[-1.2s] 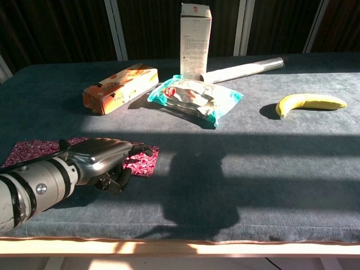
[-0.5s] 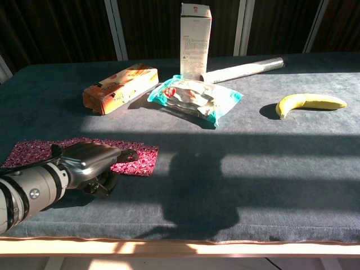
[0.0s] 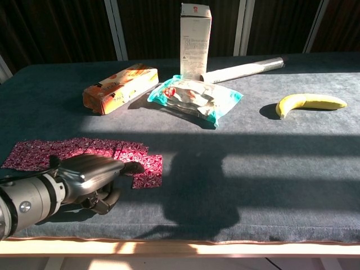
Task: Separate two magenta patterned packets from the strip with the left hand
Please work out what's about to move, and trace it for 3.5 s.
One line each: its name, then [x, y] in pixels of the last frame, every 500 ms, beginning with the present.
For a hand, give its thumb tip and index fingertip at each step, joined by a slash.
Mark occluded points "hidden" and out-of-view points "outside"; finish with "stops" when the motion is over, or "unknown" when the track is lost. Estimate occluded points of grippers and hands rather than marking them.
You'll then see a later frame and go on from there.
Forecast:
magenta patterned packet: [148, 172] [155, 199] stops
magenta patterned packet: [130, 160] [130, 160] [130, 160] [134, 160] [152, 162] [170, 165] [180, 168] [182, 169]
left robot hand: [118, 191]/[142, 170] [120, 215]/[151, 196] [100, 180]/[126, 161] [100, 178]/[125, 159] [118, 181]/[144, 162] [136, 185]/[163, 167] [138, 171]/[164, 142] outside

